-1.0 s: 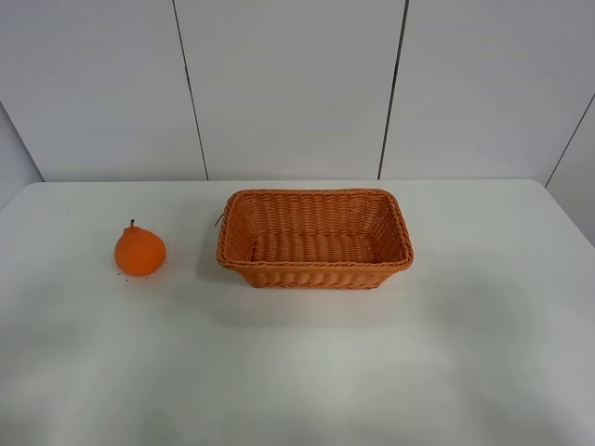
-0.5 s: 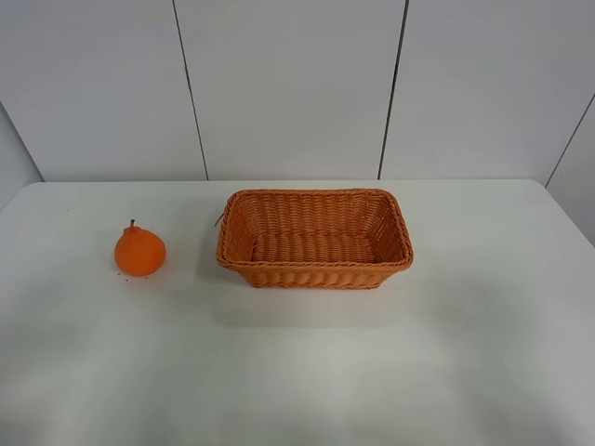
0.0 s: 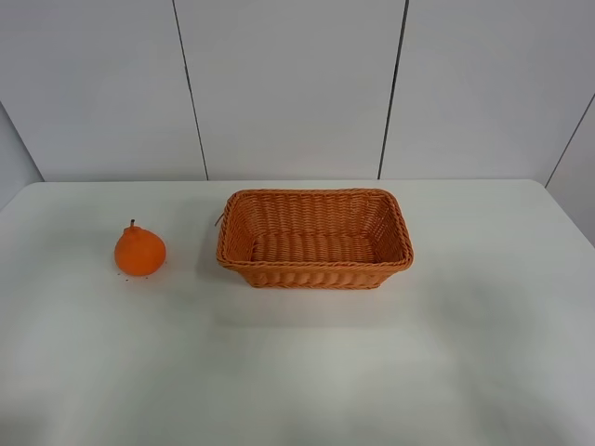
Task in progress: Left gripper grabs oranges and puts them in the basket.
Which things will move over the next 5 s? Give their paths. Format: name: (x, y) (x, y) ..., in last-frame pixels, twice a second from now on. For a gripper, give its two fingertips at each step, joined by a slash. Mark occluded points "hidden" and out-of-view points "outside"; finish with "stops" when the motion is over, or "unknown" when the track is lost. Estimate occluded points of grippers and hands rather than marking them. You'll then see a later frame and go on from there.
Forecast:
orange with a stem: (139, 252) (139, 252) (139, 252) (139, 252) (139, 252) (137, 254) (119, 227) (113, 167) (225, 171) (299, 220) (300, 240)
left gripper: outside (11, 175)/(77, 172) (66, 213)/(121, 210) (102, 234)/(150, 231) (115, 234)/(158, 233) (116, 249)/(150, 251) (103, 212)/(126, 223) (92, 150)/(118, 161) (208, 154)/(231, 165) (284, 205)/(307, 217) (283, 220)/(317, 234)

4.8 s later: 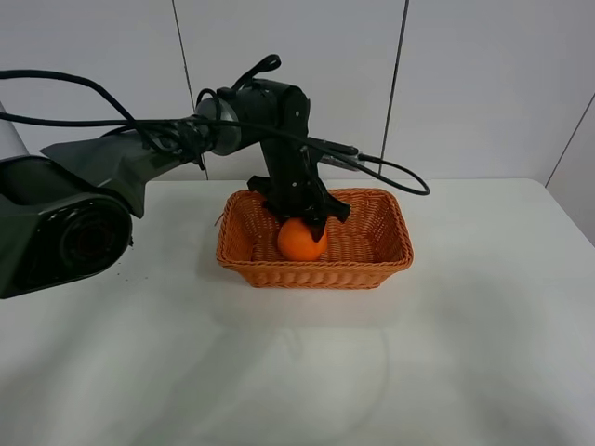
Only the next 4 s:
left gripper: (287, 229)/(317, 242) (275, 203)/(317, 218) (190, 181)/(233, 189) (104, 164)/(150, 163) (88, 161)/(136, 157) outside outside outside outside

